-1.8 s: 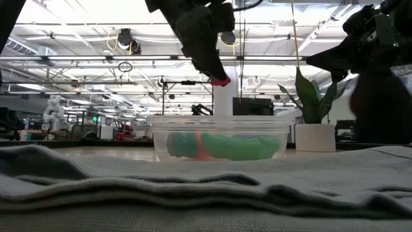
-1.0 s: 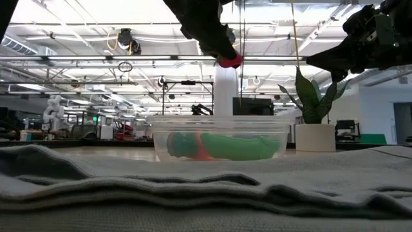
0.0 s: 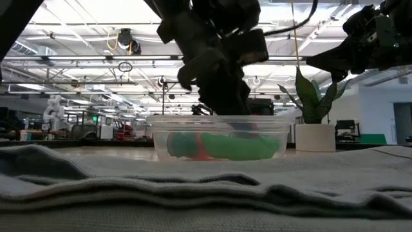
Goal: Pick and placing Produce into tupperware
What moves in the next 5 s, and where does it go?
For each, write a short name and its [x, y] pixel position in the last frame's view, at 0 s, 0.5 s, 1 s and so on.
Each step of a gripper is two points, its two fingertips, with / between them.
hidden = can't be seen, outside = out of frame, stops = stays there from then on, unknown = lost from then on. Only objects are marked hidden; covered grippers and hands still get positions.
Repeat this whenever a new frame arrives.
clear plastic tupperware: [220, 139] [219, 139] [219, 139] [217, 139] [214, 139] [213, 139] [213, 139] [213, 139] [211, 139] [214, 139] [218, 139]
green toy pea pod: [239, 147] [236, 148] [235, 148] [232, 148] [229, 148] [228, 148] [228, 148] [228, 148] [229, 148] [236, 148] [241, 148]
robot's left gripper: [255, 134]/[250, 135] [255, 148]/[248, 152] [255, 148]/[249, 152] [253, 149]/[247, 152] [251, 148]/[242, 151] [248, 101]/[241, 105] [241, 105]/[240, 105] [220, 130]/[220, 130] [212, 136]/[212, 136] stops

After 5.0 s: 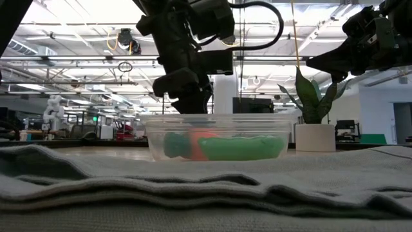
robot's left gripper: [209, 137]/[209, 137] [196, 138]/[196, 138] [191, 140]/[190, 140] [190, 141]/[189, 141] [192, 135]/[192, 136] [201, 55]/[201, 55] [175, 8]/[175, 8] [154, 35]/[154, 35] [123, 43]/[123, 43] [113, 50]/[113, 50] [107, 46]/[107, 46]
robot's right gripper: [307, 64]/[307, 64] [307, 64]/[307, 64] [307, 64]/[307, 64] [307, 64]/[307, 64] [307, 64]/[307, 64] [307, 62]/[307, 62] [307, 56]/[307, 56] [311, 35]/[311, 35] [318, 34]/[318, 34] [319, 39]/[319, 39] [321, 37]/[321, 37]

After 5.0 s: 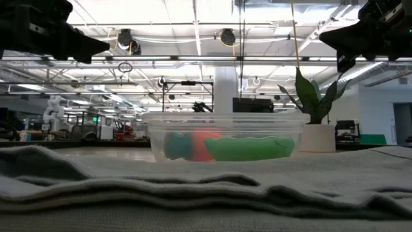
robot's left gripper: [107, 46]/[107, 46] [95, 35]/[95, 35] [86, 36]/[86, 36] [90, 47]/[90, 47] [87, 52]/[87, 52] [91, 54]/[91, 54] stops

